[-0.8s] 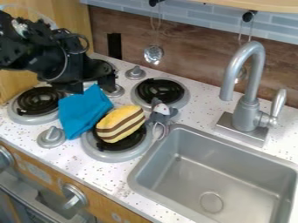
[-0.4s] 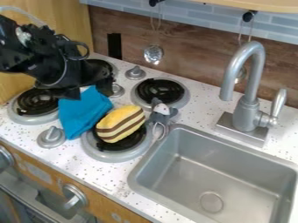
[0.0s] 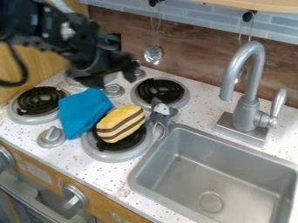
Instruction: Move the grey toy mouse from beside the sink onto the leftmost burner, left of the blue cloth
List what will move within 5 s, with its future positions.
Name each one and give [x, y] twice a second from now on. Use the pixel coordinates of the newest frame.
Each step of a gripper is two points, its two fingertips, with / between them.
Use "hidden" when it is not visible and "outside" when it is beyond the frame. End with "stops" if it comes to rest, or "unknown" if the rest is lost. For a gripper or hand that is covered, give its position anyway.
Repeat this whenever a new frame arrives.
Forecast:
grey toy mouse: [161, 116] [161, 116] [161, 116] [160, 117] [159, 117] [159, 119] [159, 121] [146, 109] [125, 87] [103, 71] [82, 78]
black robot gripper: [101, 88]/[132, 82] [127, 90]/[156, 82] [149, 95]/[175, 88] [154, 103]/[181, 97] [153, 108]/[181, 103] [150, 113]/[175, 109] [148, 118]/[170, 115] [133, 108]/[155, 104] [111, 87]/[134, 83] [89, 71]/[113, 67] [67, 79]/[90, 73]

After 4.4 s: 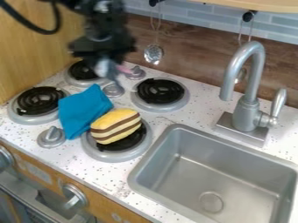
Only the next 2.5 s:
grey toy mouse: [108, 69] [86, 77] [64, 84] [43, 92] [41, 96] [44, 98]
black robot gripper: [94, 70]/[117, 65] [71, 77]/[95, 72] [49, 85]/[72, 79] [27, 92]/[50, 86] [18, 83]/[45, 76] [14, 72]/[45, 66]

